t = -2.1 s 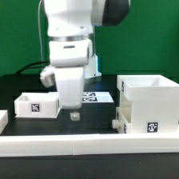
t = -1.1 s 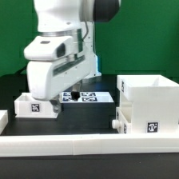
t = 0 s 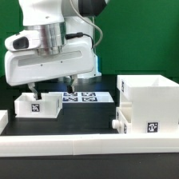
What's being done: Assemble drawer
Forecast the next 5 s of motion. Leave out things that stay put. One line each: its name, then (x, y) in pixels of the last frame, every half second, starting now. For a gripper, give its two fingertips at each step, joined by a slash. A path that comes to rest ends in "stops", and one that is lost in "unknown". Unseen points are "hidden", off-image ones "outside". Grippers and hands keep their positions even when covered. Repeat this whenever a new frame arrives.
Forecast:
small white drawer with knob: (39, 105) (39, 105) (39, 105) (39, 106) (41, 106) (44, 106) (61, 102) (74, 101) (82, 101) (91, 102) (97, 104)
gripper: (41, 98)/(67, 93) (45, 95)/(70, 94) (47, 105)/(72, 104) (49, 108)/(70, 107) (59, 108)/(61, 108) (60, 108)/(61, 108) (87, 103)/(88, 102) (88, 101)/(90, 101) (88, 98)/(89, 97) (88, 99)/(88, 98) (87, 102)/(87, 101)

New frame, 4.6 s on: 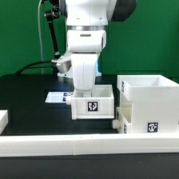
small white drawer with knob: (92, 102) (98, 104) (101, 106) (103, 106) (105, 106) (108, 107) (113, 107) (115, 107) stops
gripper: (87, 99)/(87, 99) (88, 102)/(88, 102) (90, 103)/(89, 103) (92, 103)/(92, 102) (92, 104)/(92, 103) (96, 104)/(95, 104) (103, 104)/(103, 103) (103, 105)/(103, 103) (105, 99)/(102, 91) (92, 88)/(90, 79) (80, 96)/(79, 86)

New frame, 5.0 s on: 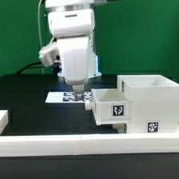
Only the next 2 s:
small white drawer with knob: (115, 106) (117, 106) (122, 106) (139, 106) (146, 105)
gripper: (80, 96)/(79, 86) (90, 114)/(88, 101) (93, 116)/(89, 104) (112, 115)/(106, 103) (119, 116)/(114, 104)

